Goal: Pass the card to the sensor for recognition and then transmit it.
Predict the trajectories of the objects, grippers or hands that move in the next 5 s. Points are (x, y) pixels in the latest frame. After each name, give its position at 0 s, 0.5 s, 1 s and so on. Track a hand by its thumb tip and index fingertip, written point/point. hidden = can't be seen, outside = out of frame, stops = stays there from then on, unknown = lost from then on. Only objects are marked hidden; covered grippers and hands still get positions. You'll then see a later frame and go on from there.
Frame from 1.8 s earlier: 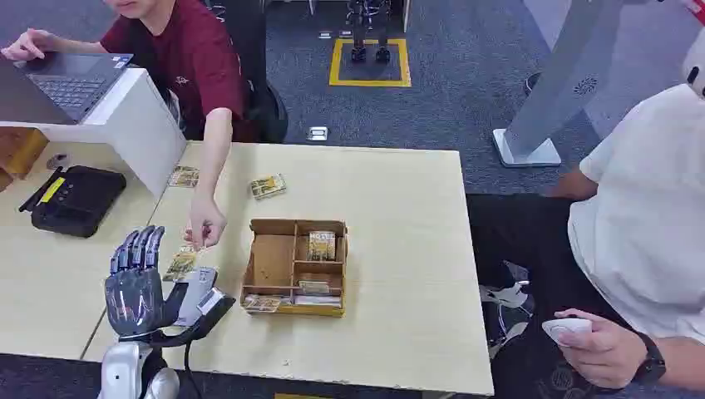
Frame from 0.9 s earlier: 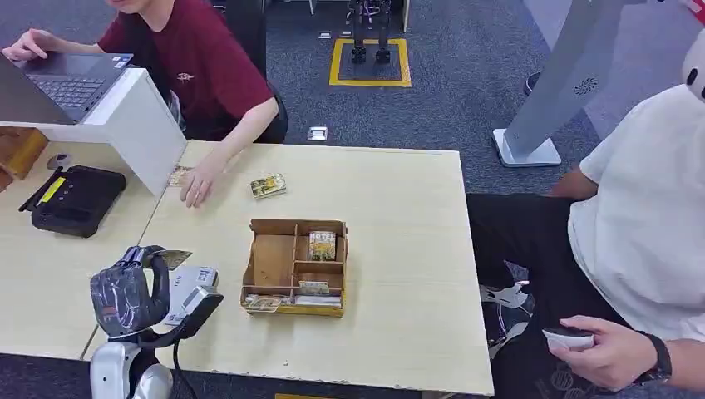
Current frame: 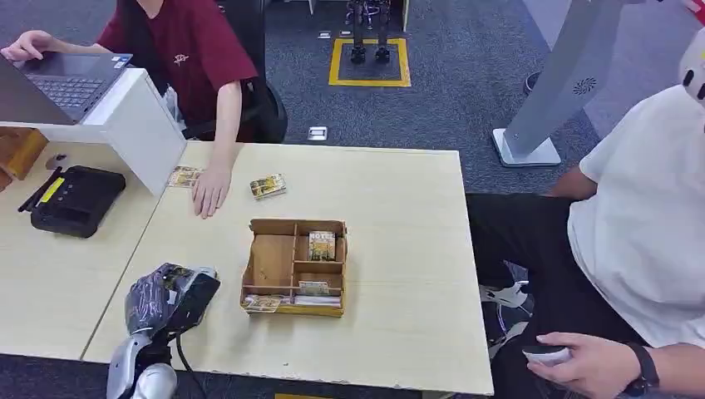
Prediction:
yellow printed card: (176, 284) (178, 283) (185, 290) (176, 262) (144, 219) (119, 195) (133, 188) (164, 181) (188, 175) stops
robot hand: (180, 285)/(180, 273) (178, 285)/(175, 274) (180, 292)/(180, 281) (162, 265)/(164, 252) (122, 222)/(126, 210) (98, 197)/(100, 184) (124, 204)/(112, 181) (170, 220)/(137, 182) (211, 242)/(165, 190) (233, 288)/(201, 226) (263, 335)/(252, 274)
right hand of person in red: (194, 197)/(197, 214) (195, 197)/(197, 214) (195, 197)/(197, 214) (195, 197)/(197, 214) (195, 197)/(197, 213) (168, 182)/(176, 202) (163, 172)/(174, 189) (186, 170)/(194, 180) (201, 168)/(207, 173) (186, 162)/(189, 178) (185, 155)/(183, 176)
hand of person in white: (538, 338)/(528, 365) (530, 351)/(524, 378) (530, 348)/(525, 376) (549, 315)/(542, 342) (529, 308)/(523, 336) (495, 320)/(493, 348) (534, 309)/(521, 329) (618, 283)/(583, 289) (684, 262)/(632, 256) (681, 260)/(629, 251) (659, 266)/(611, 257)

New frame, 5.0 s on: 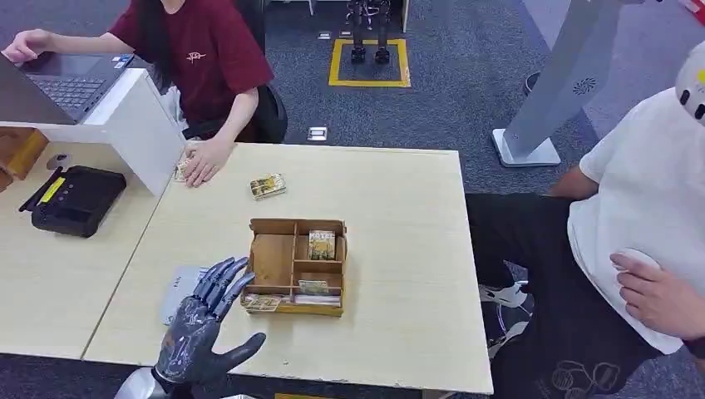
yellow printed card: (188, 170) (187, 169) (189, 167) (195, 168) (202, 164) (236, 164) (268, 185) (266, 187) (239, 180) (212, 172) (198, 177)
yellow printed card: (262, 303) (262, 303) (262, 303) (262, 303) (262, 303) (262, 303) (262, 303) (261, 303) (240, 281) (219, 258) (190, 213)
pale printed card: (188, 171) (187, 169) (189, 167) (195, 168) (202, 164) (236, 164) (268, 185) stops
robot hand: (263, 335)/(252, 274) (262, 346)/(261, 292) (262, 349)/(266, 297) (265, 342)/(268, 289) (266, 331)/(265, 280) (262, 328)/(260, 275) (259, 325)/(257, 276) (250, 308)/(249, 296) (230, 279)/(234, 267) (209, 250)/(219, 238) (181, 207)/(189, 194)
right hand of person in red: (185, 155)/(183, 176) (184, 159)/(184, 179) (175, 168)/(182, 179) (175, 172)/(181, 179) (184, 163)/(190, 178) (230, 164)/(238, 175) (261, 183)/(266, 194) (260, 182)/(263, 194) (232, 177)/(237, 188) (204, 173)/(210, 182) (196, 166)/(201, 178)
left hand of person in red: (36, 55)/(21, 60) (28, 55)/(15, 59) (24, 55)/(13, 58) stops
hand of person in white: (659, 266)/(611, 257) (619, 273)/(581, 271) (600, 275)/(564, 277) (594, 274)/(557, 277) (584, 279)/(548, 284) (572, 283)/(537, 292) (569, 283)/(539, 294) (571, 283)/(540, 294) (586, 267)/(552, 277) (601, 251)/(564, 259) (541, 260)/(512, 276)

